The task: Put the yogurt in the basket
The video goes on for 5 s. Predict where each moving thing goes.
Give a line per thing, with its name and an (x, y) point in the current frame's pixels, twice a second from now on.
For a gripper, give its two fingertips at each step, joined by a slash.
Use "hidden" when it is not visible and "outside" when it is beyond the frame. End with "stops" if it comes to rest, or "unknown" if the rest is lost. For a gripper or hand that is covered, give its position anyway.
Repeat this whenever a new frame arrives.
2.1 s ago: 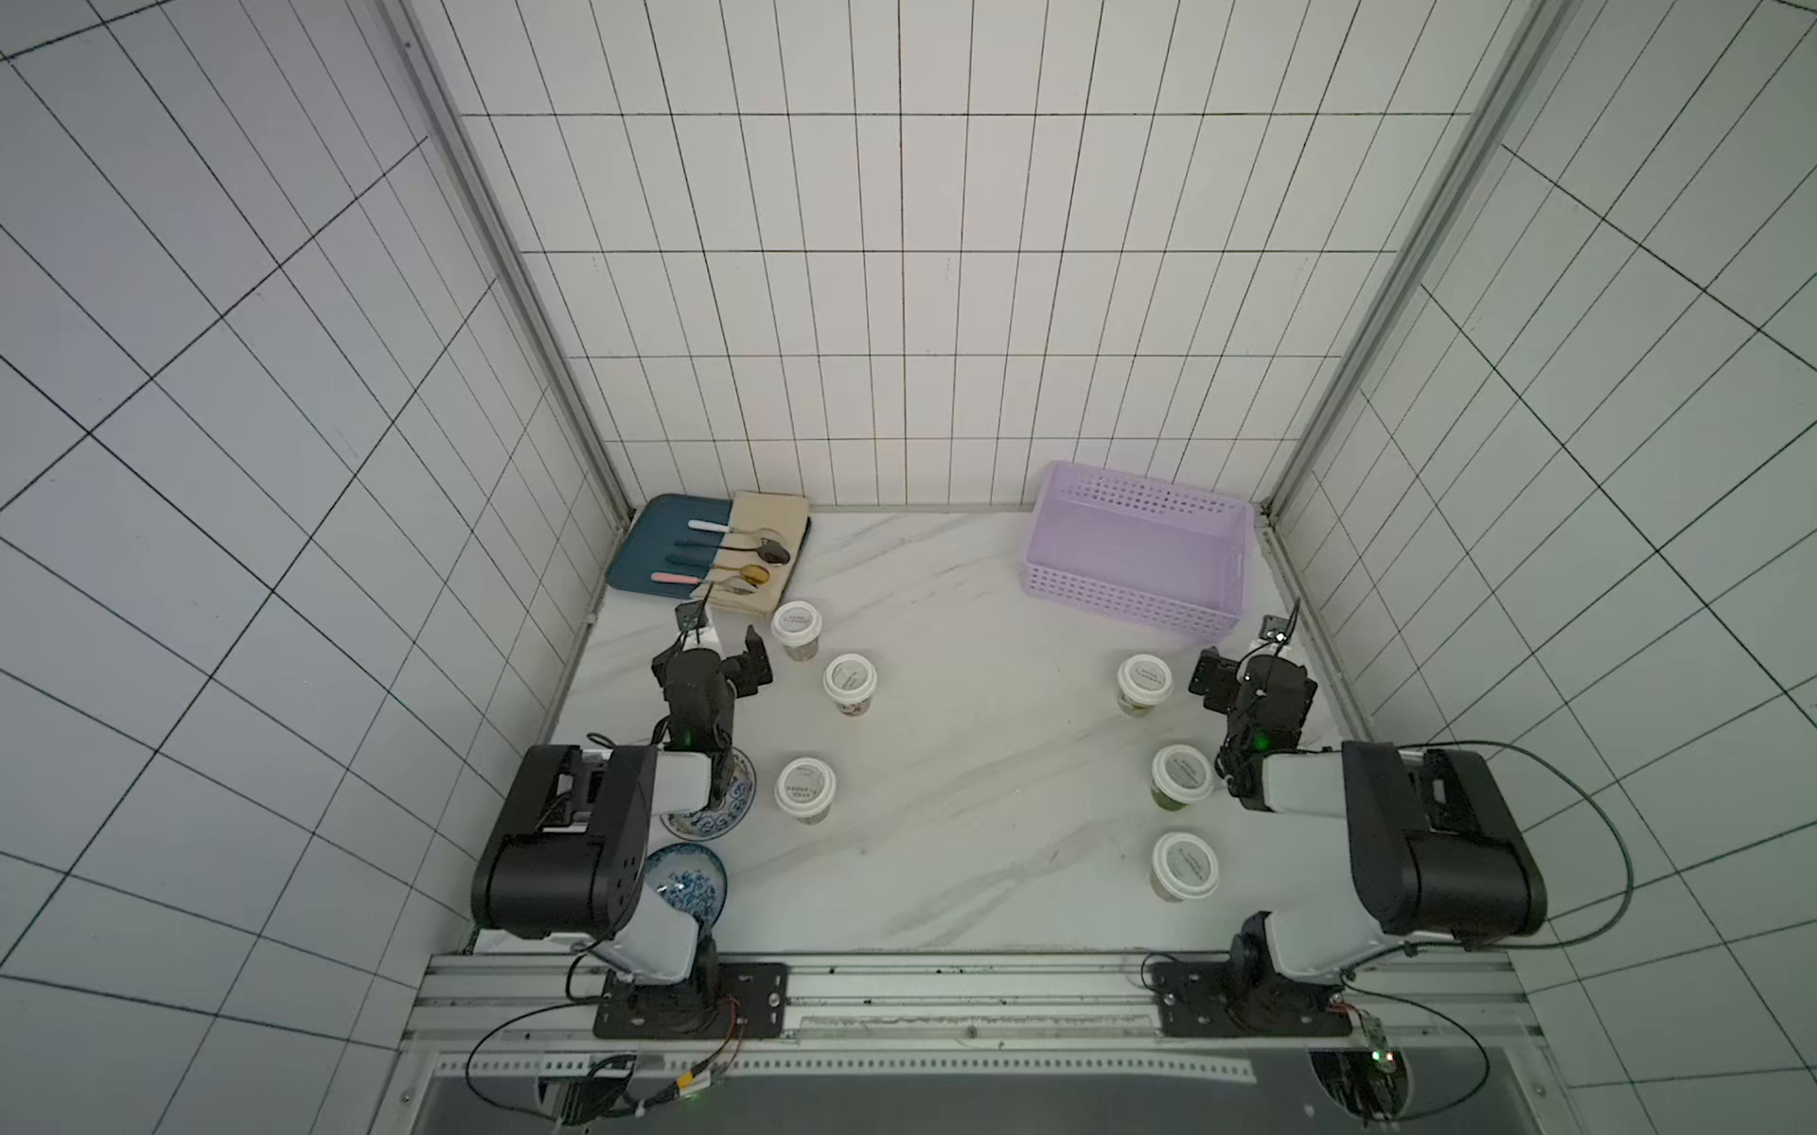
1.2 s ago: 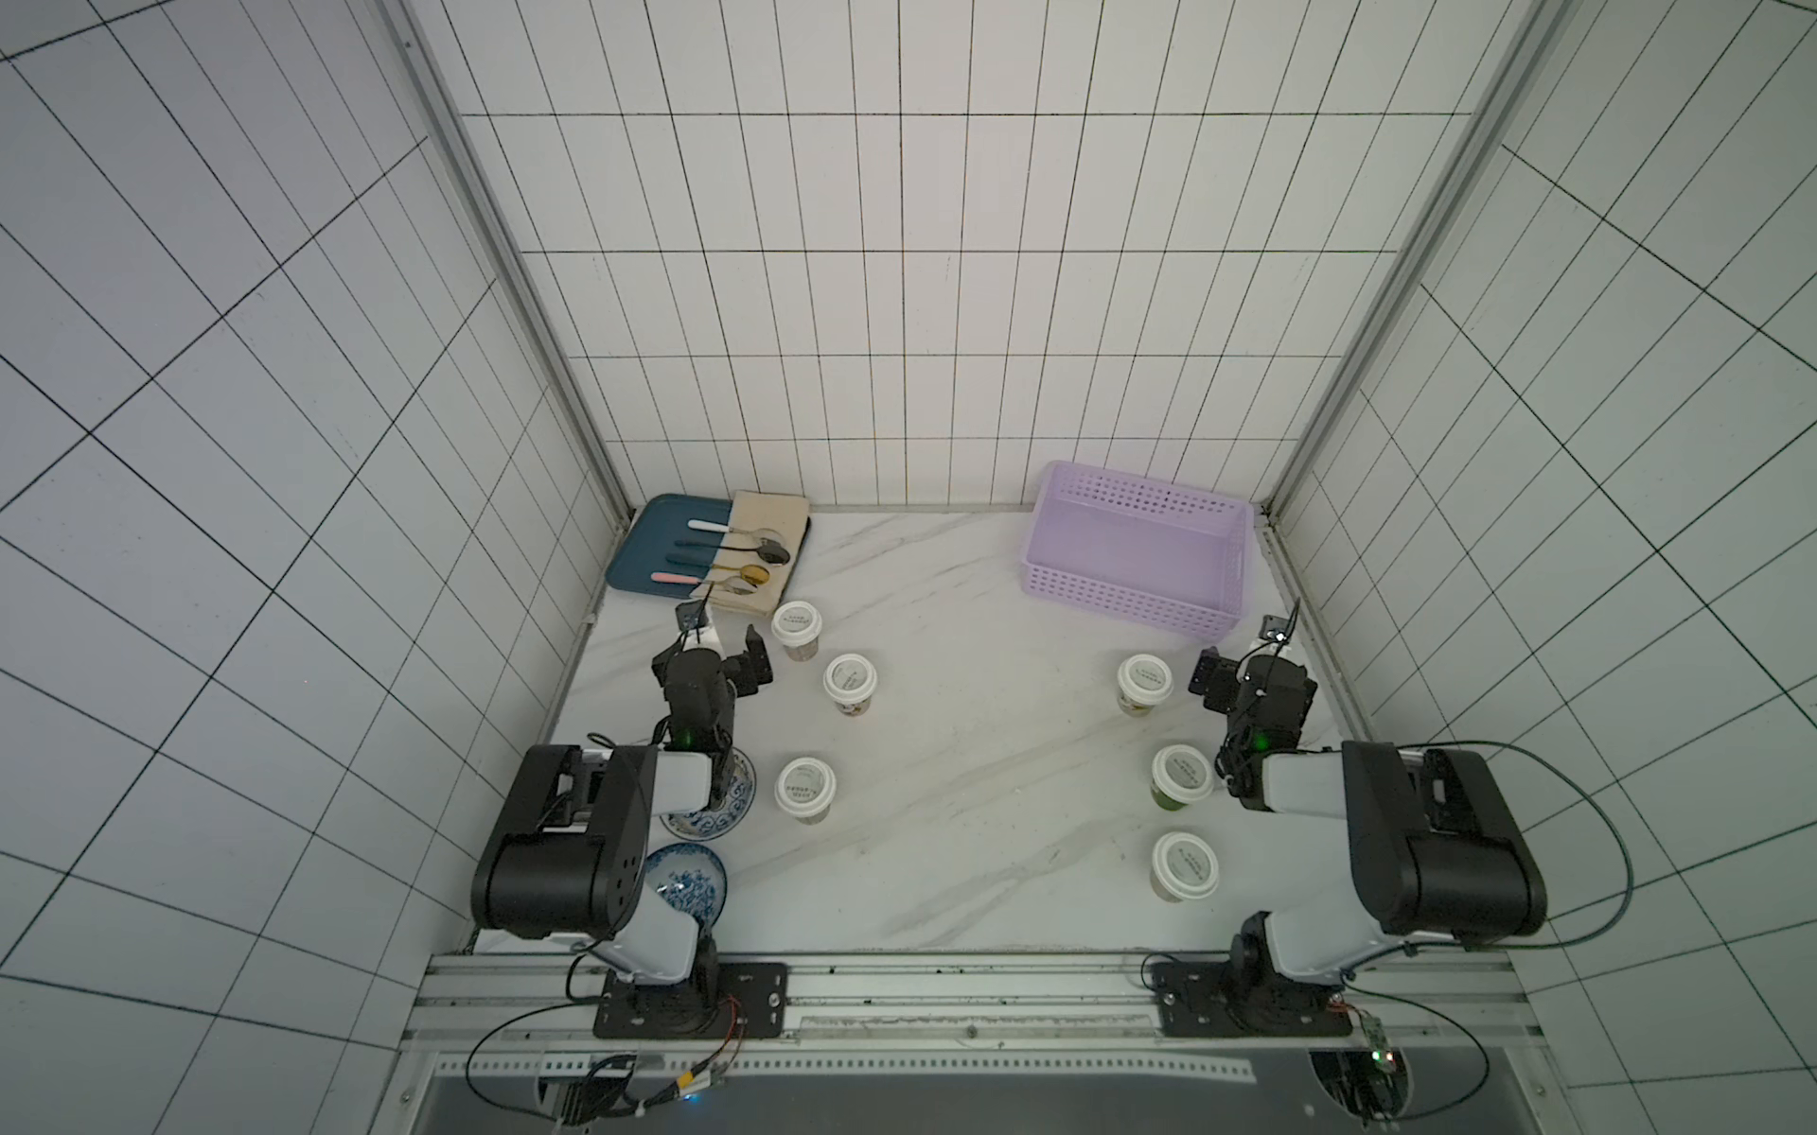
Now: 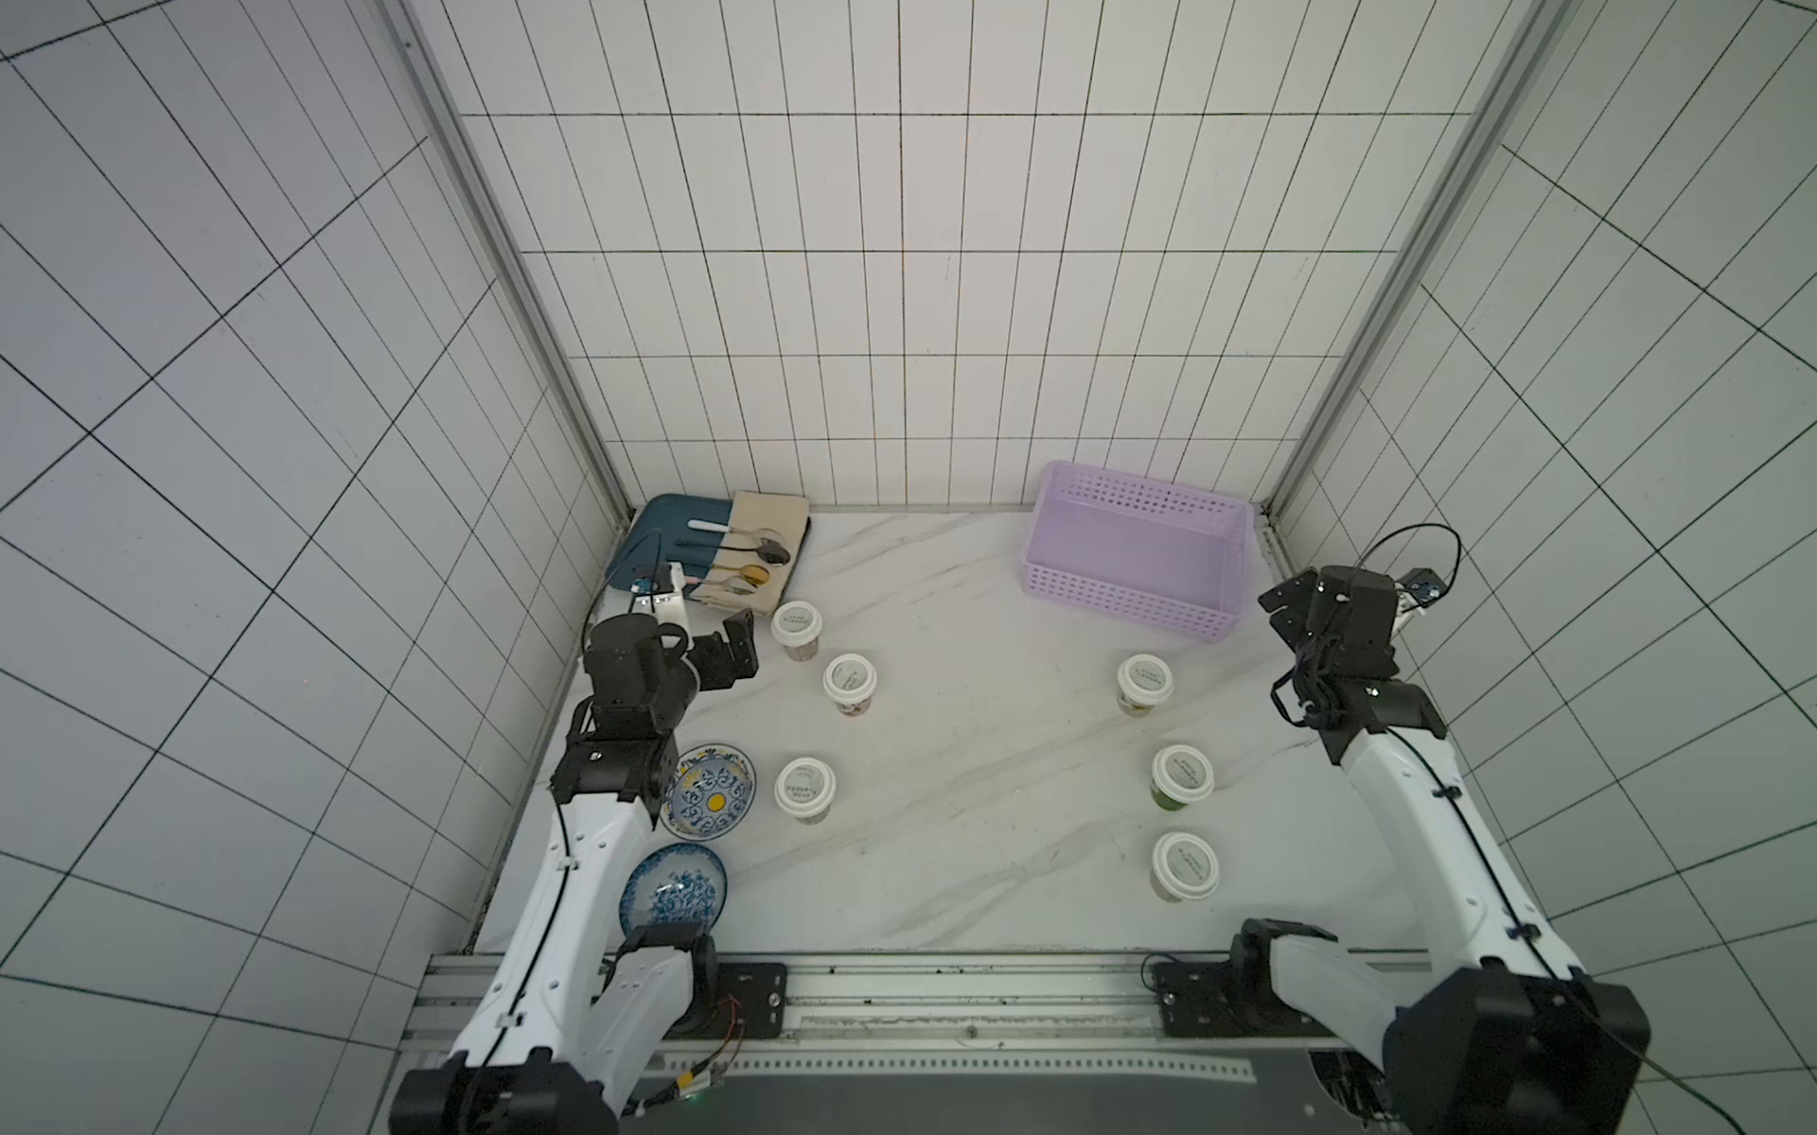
purple plastic basket: (1139, 548) (1139, 548) (1139, 548) (1139, 548) (1139, 548) (1125, 547) (1109, 546) (1094, 545) stops
robot's left gripper: (675, 622)/(748, 614) (702, 645)/(771, 641) (705, 644)/(774, 644) (708, 643)/(778, 644) (714, 643)/(783, 645) stops
robot's right gripper: (1301, 582)/(1354, 646) (1254, 558)/(1303, 617) (1198, 542)/(1240, 594) (1172, 550)/(1195, 602) (1143, 552)/(1161, 602) (1135, 563)/(1150, 607) (1132, 583)/(1140, 605) (1137, 576)/(1140, 584) (1132, 561)/(1133, 563) (1117, 559)/(1130, 591) (1110, 585)/(1126, 616)

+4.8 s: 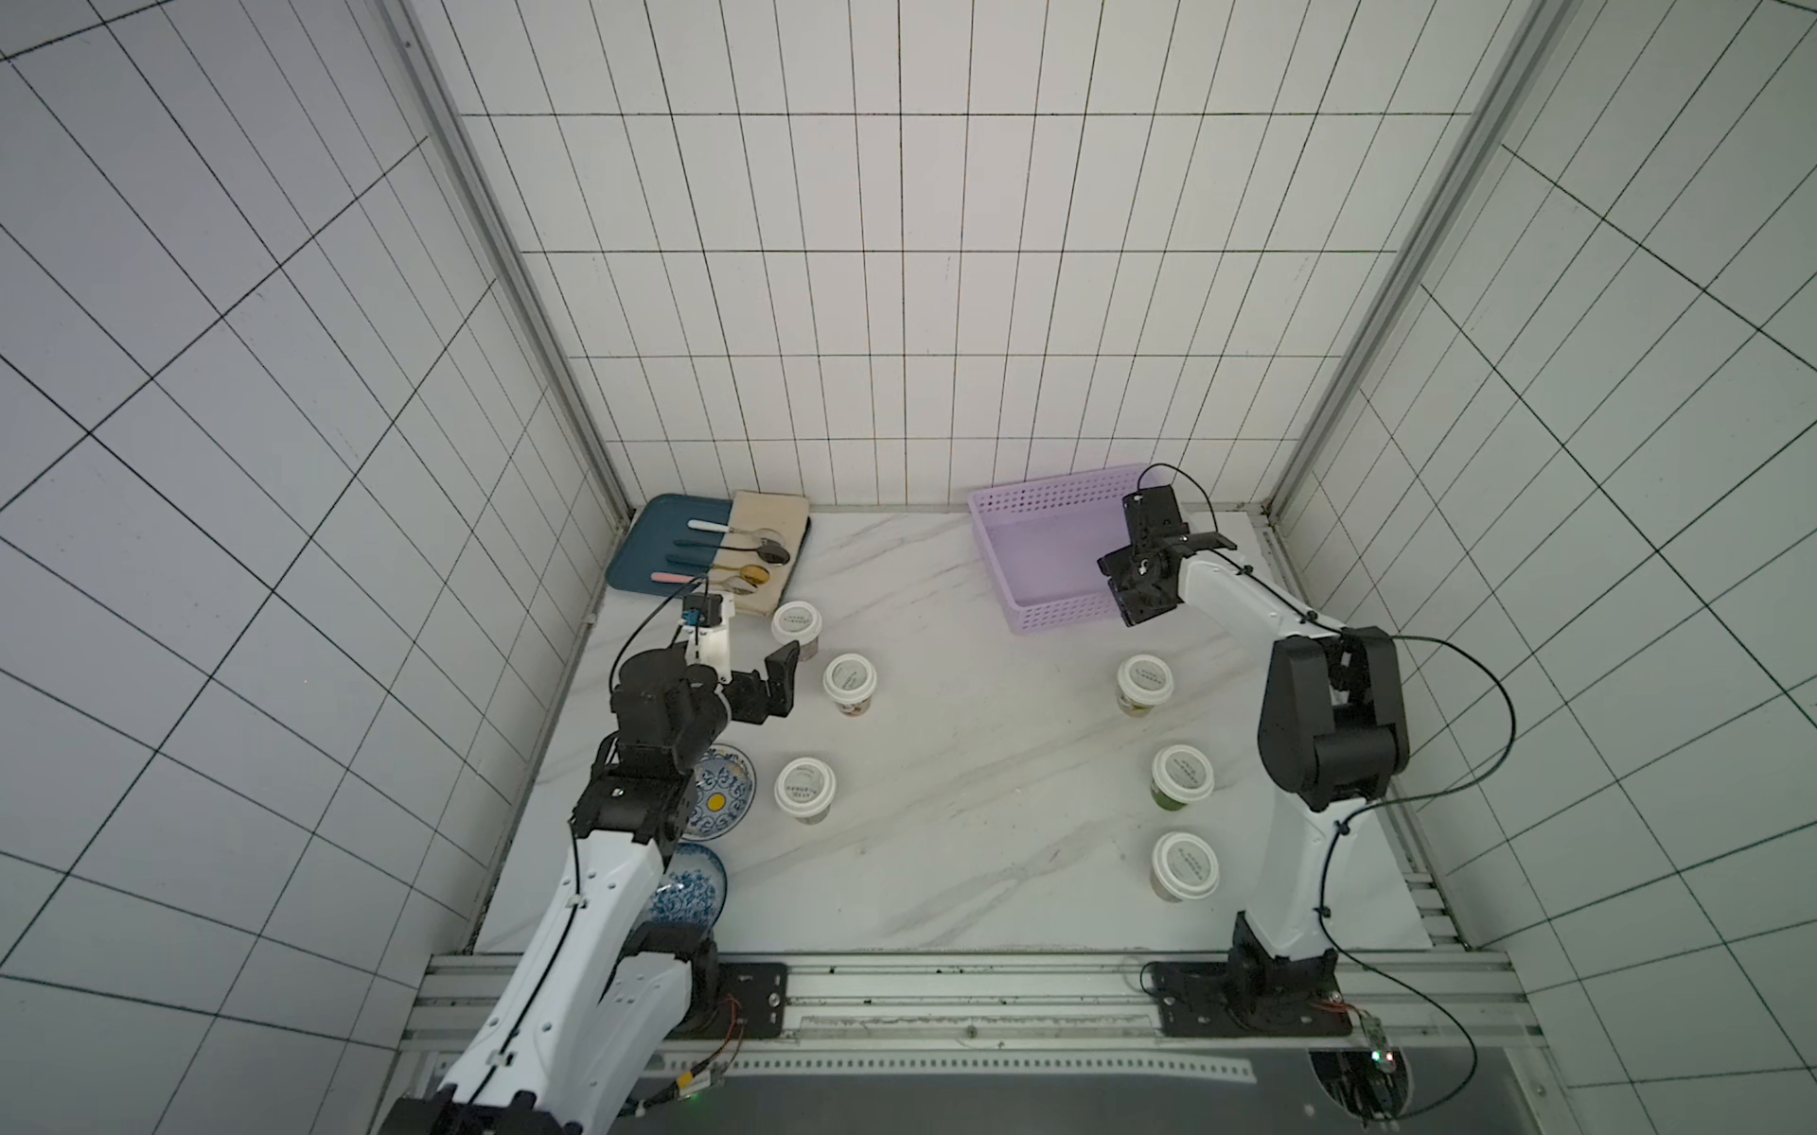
purple plastic basket: (1085, 548) (1085, 550) (1059, 559) (1039, 579) (1019, 599) (1005, 641) (995, 682) (987, 695) stops
robot's left gripper: (725, 636)/(794, 645) (727, 638)/(796, 646) (722, 637)/(792, 644) (710, 636)/(781, 640) (703, 635)/(774, 638) (705, 637)/(775, 639) (698, 631)/(770, 631) (718, 635)/(786, 641) (751, 649)/(814, 659) (789, 663)/(847, 671) (799, 676)/(855, 672)
robot's right gripper: (1112, 573)/(1129, 608) (1112, 595)/(1120, 609) (1115, 602)/(1117, 605) (1102, 590)/(1106, 594) (1105, 601)/(1109, 603) (1087, 641)/(1092, 642) (1077, 679)/(1081, 680) (1061, 688)/(1076, 691) (1078, 662)/(1104, 665) (1163, 627)/(1217, 637) (1195, 664)/(1272, 671)

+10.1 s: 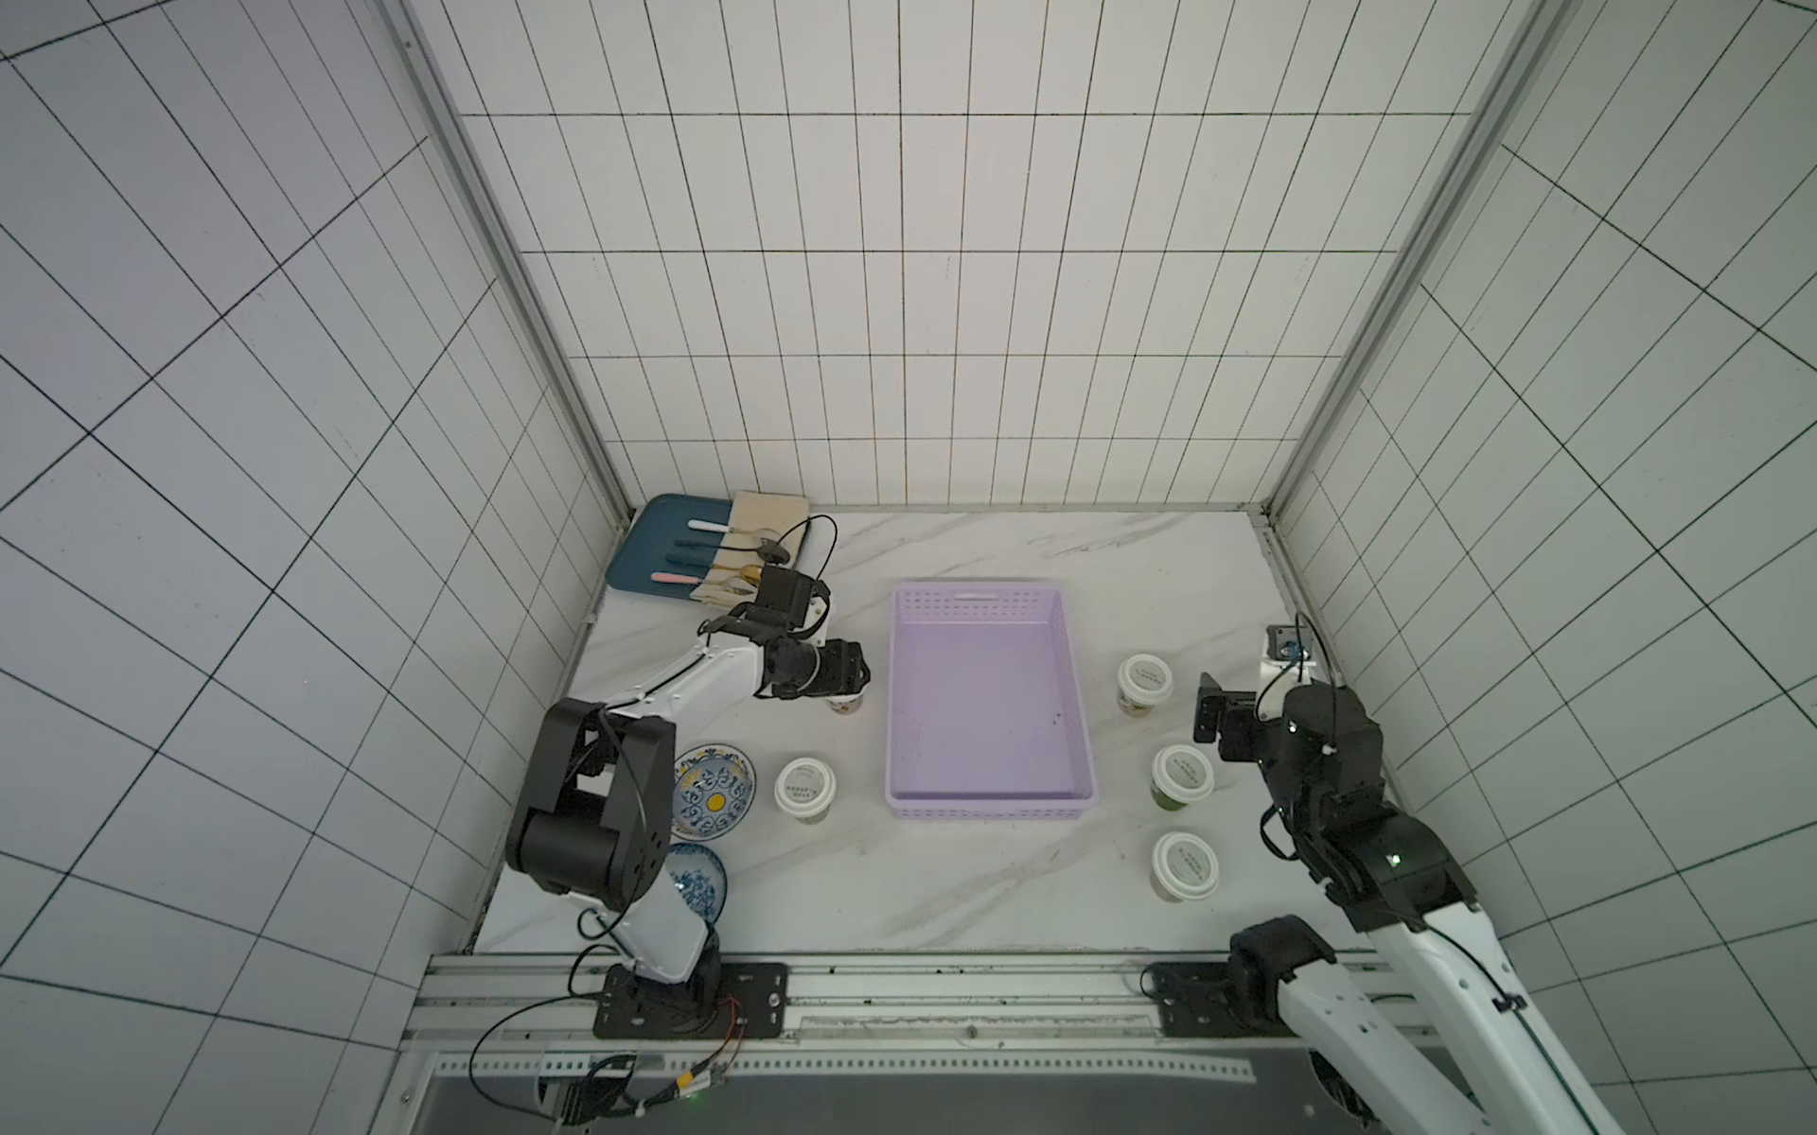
white-lidded yogurt cup: (843, 684) (849, 627) (908, 590) (932, 616) (935, 630) stops
robot's left gripper: (824, 681)/(868, 677) (830, 623)/(874, 621) (894, 584)/(936, 585) (924, 614)/(965, 616) (924, 627)/(963, 630) (912, 626)/(960, 629) (886, 597)/(946, 601) (827, 618)/(892, 622) (763, 630)/(827, 624) (732, 621)/(795, 610) (730, 619)/(794, 608)
robot's right gripper: (1204, 677)/(1294, 679) (1203, 677)/(1293, 679) (1205, 677)/(1296, 679) (1206, 677)/(1298, 679) (1207, 678)/(1298, 680) (1206, 678)/(1298, 680) (1205, 678)/(1296, 680) (1189, 685)/(1276, 685) (1170, 664)/(1249, 678) (1145, 658)/(1212, 685) (1131, 655)/(1191, 688)

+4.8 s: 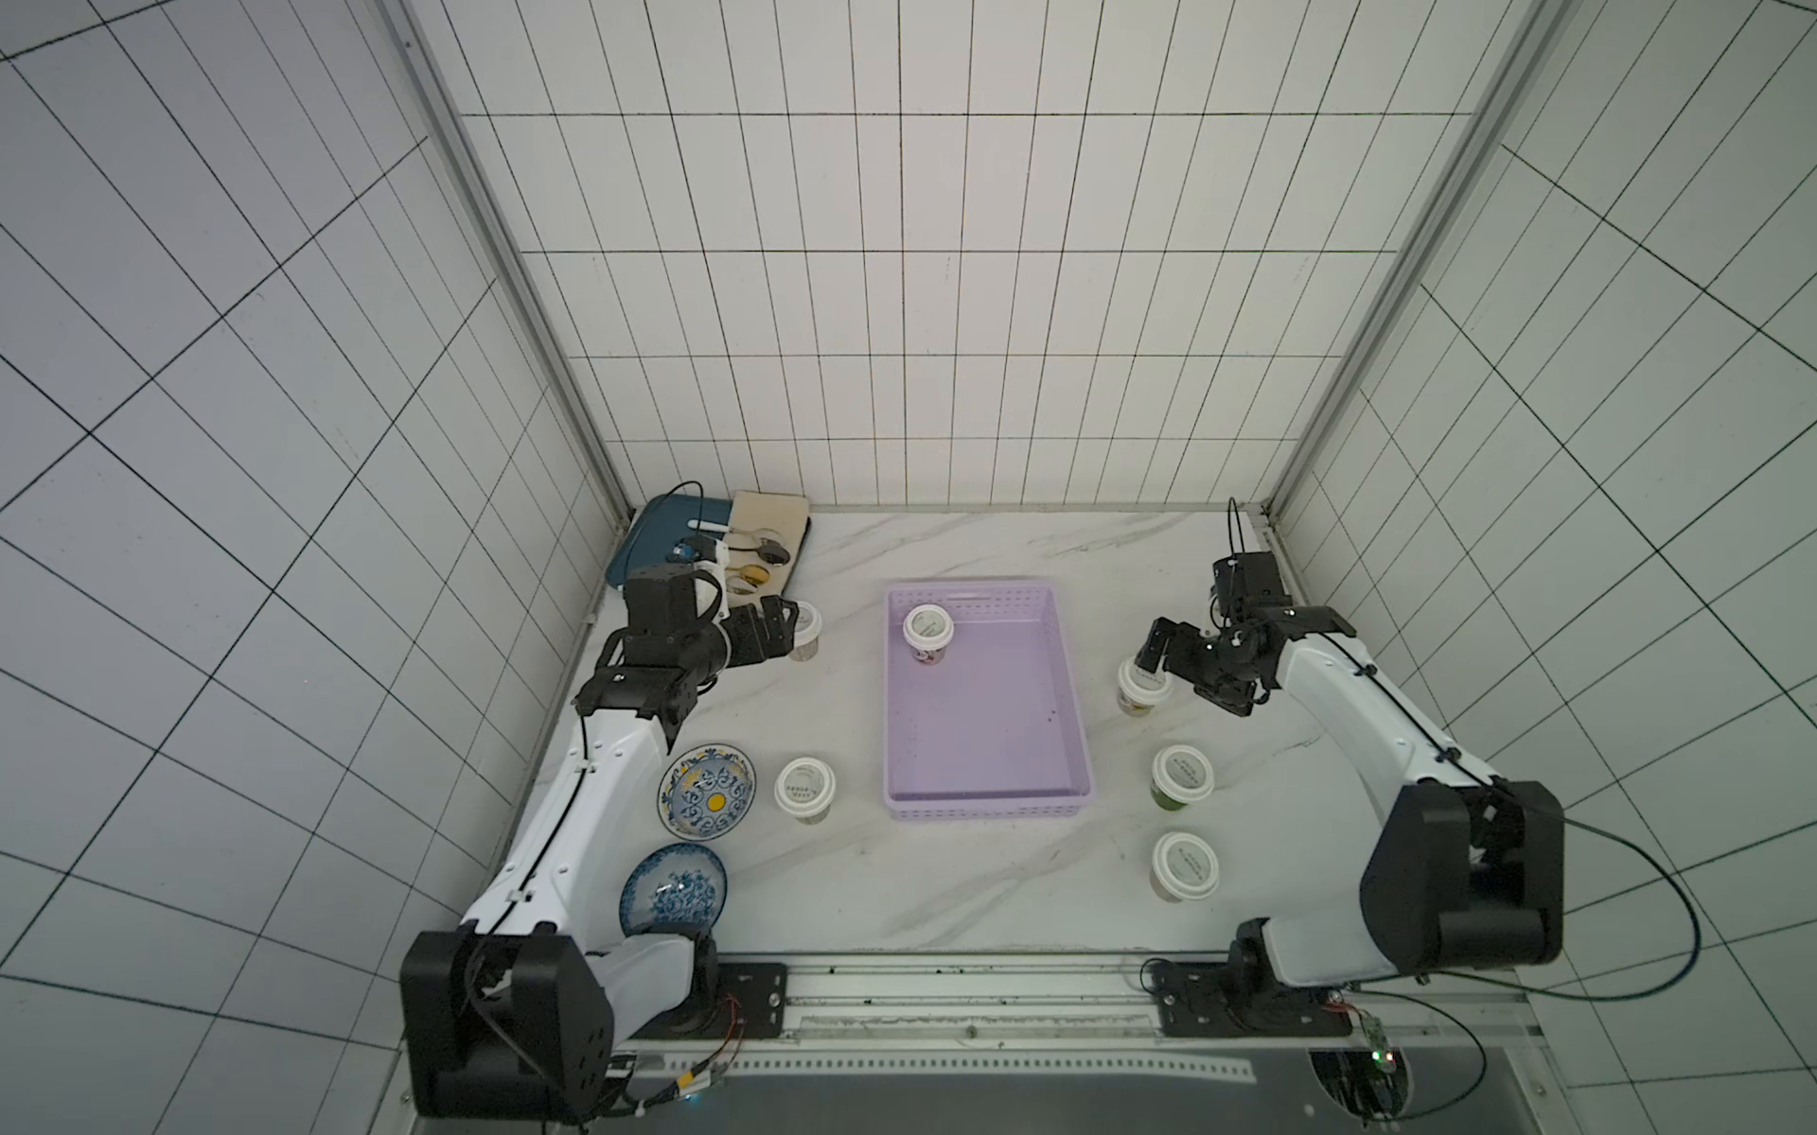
white-lidded yogurt cup: (1141, 684) (1141, 684) (1141, 684) (1141, 684) (1143, 686) (1145, 673) (1128, 632) (1067, 615) (1016, 615) (996, 625) (993, 630)
robot's right gripper: (1139, 659)/(1202, 691) (1122, 656)/(1181, 690) (1124, 661)/(1173, 691) (1124, 662)/(1171, 692) (1124, 665)/(1167, 693) (1128, 667)/(1168, 691) (1110, 612)/(1152, 634) (1044, 589)/(1085, 608) (990, 599)/(1029, 616) (977, 607)/(1014, 624) (970, 616)/(1010, 634)

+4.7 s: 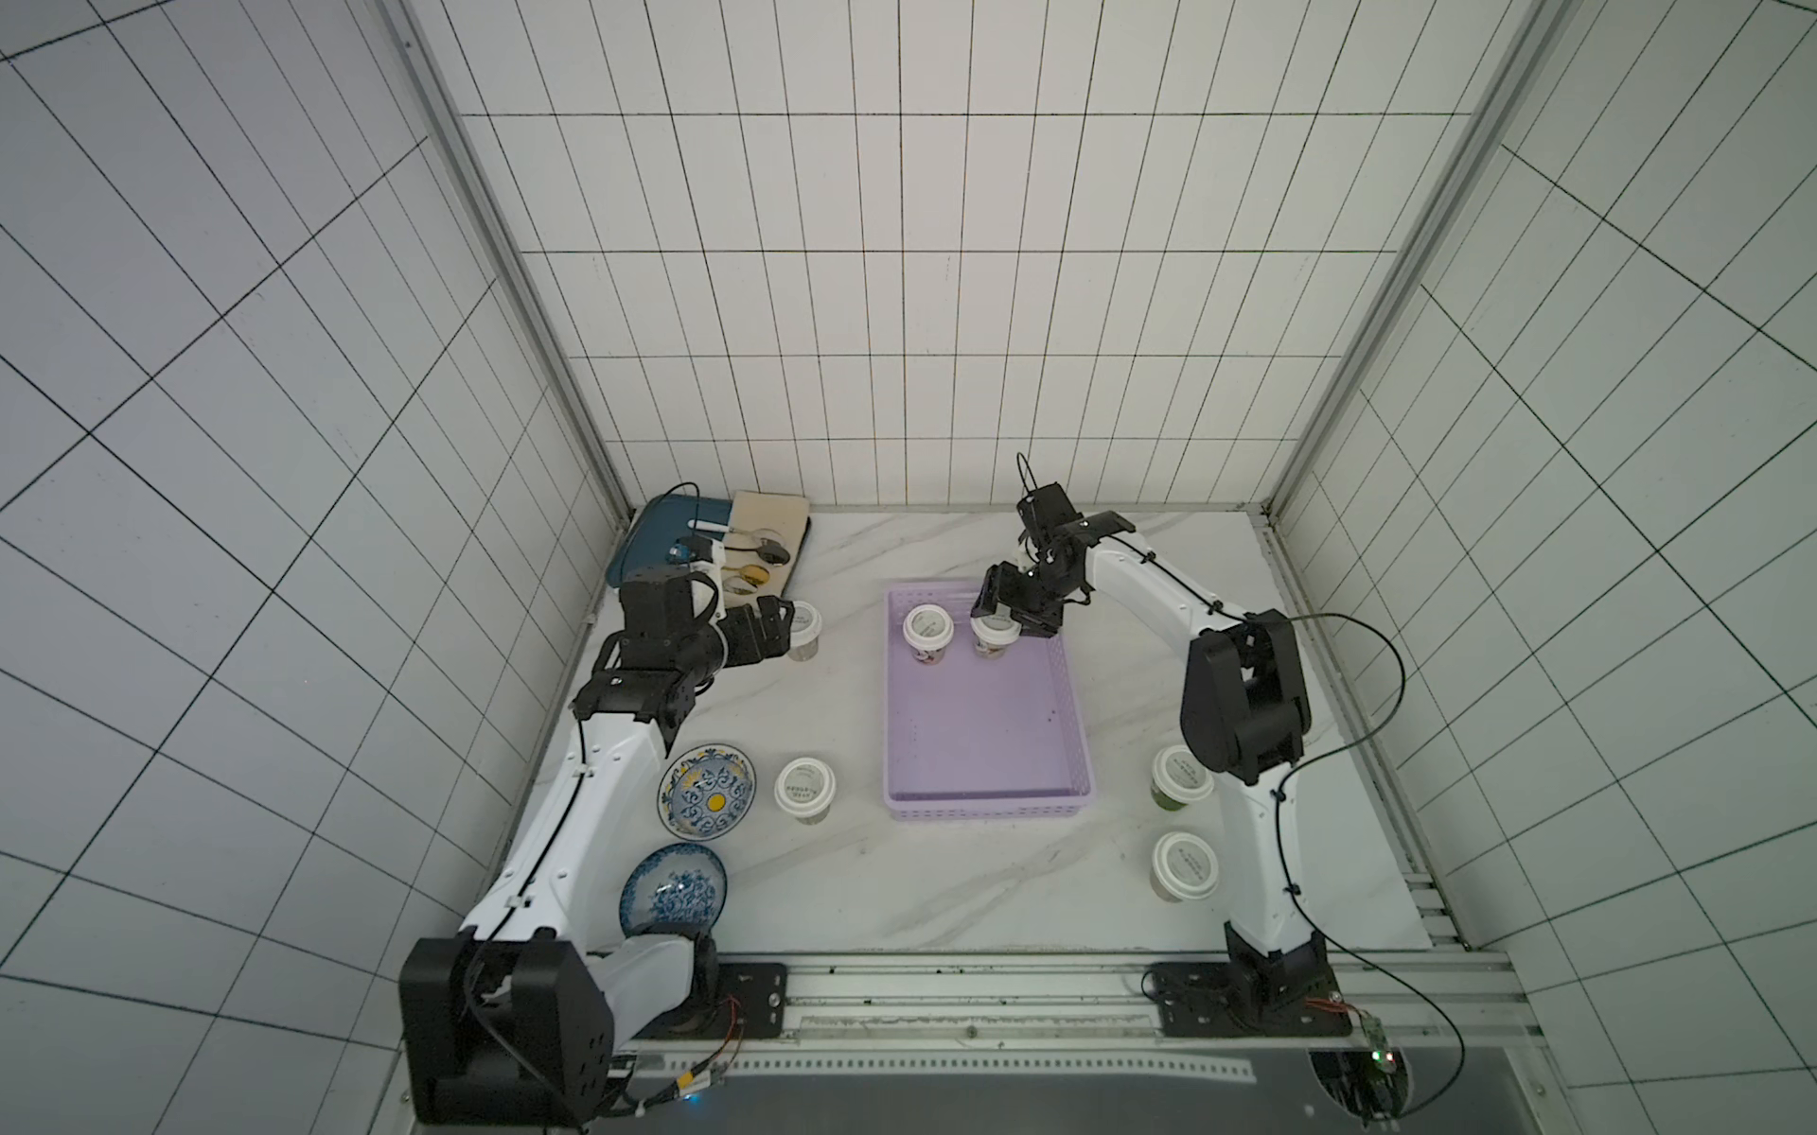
robot's left gripper: (726, 618)/(790, 607) (725, 617)/(789, 606) (723, 617)/(788, 606) (724, 618)/(789, 607) (730, 618)/(794, 604) (738, 619)/(801, 606) (748, 620)/(810, 608) (763, 628)/(822, 615) (773, 630)/(827, 617) stops
robot's right gripper: (974, 612)/(1012, 629) (965, 617)/(1011, 635) (976, 576)/(1030, 596) (1039, 579)/(1103, 598) (1117, 605)/(1188, 621) (1150, 641)/(1226, 649) (1179, 672)/(1262, 676) stops

